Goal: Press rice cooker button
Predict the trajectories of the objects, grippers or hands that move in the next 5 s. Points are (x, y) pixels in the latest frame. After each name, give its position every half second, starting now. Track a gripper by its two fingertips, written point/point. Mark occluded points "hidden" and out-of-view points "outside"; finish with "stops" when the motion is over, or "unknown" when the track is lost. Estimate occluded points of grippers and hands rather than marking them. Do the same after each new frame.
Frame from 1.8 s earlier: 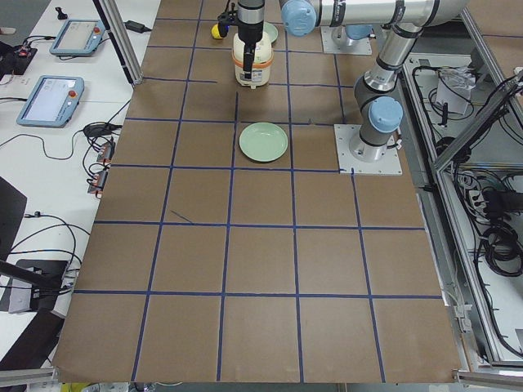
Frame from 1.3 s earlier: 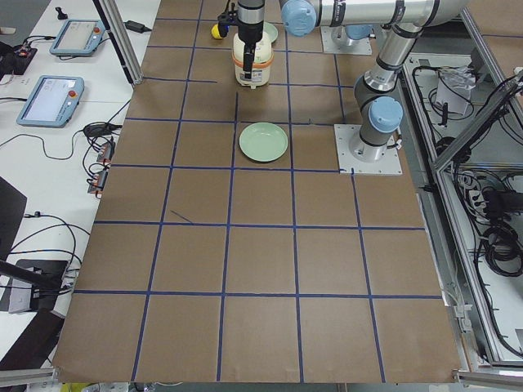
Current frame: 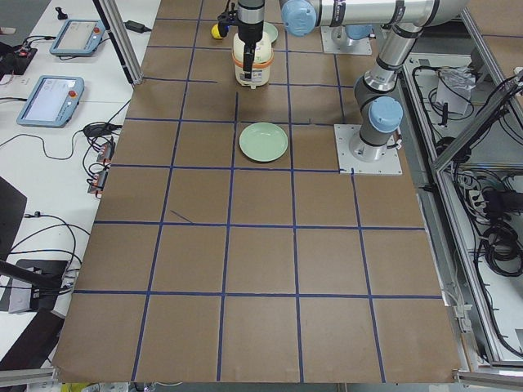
robot's right gripper: outside outside outside outside (250, 9)/(250, 9) (255, 17)/(255, 17) (254, 26)/(254, 26) (251, 27)/(251, 27) (251, 30)/(251, 30) stops

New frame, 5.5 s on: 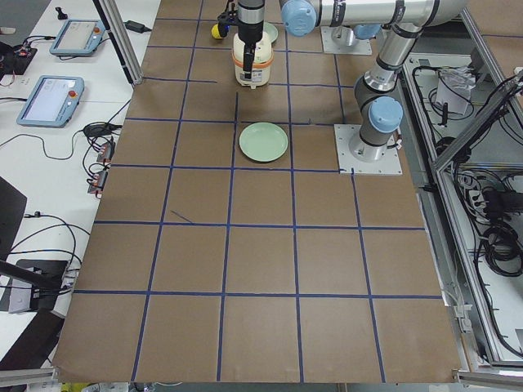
white rice cooker lid: (253, 44) (253, 44) (253, 44) (253, 44) (253, 44) (253, 43) (253, 41) (253, 38) (253, 36) stops
robot's right gripper: (250, 32)/(250, 32) (250, 32)/(250, 32) (250, 33)/(250, 33) (250, 33)/(250, 33) (250, 33)/(250, 33) (249, 32)/(249, 32) (247, 27)/(247, 27) (244, 18)/(244, 15) (242, 2)/outside outside outside

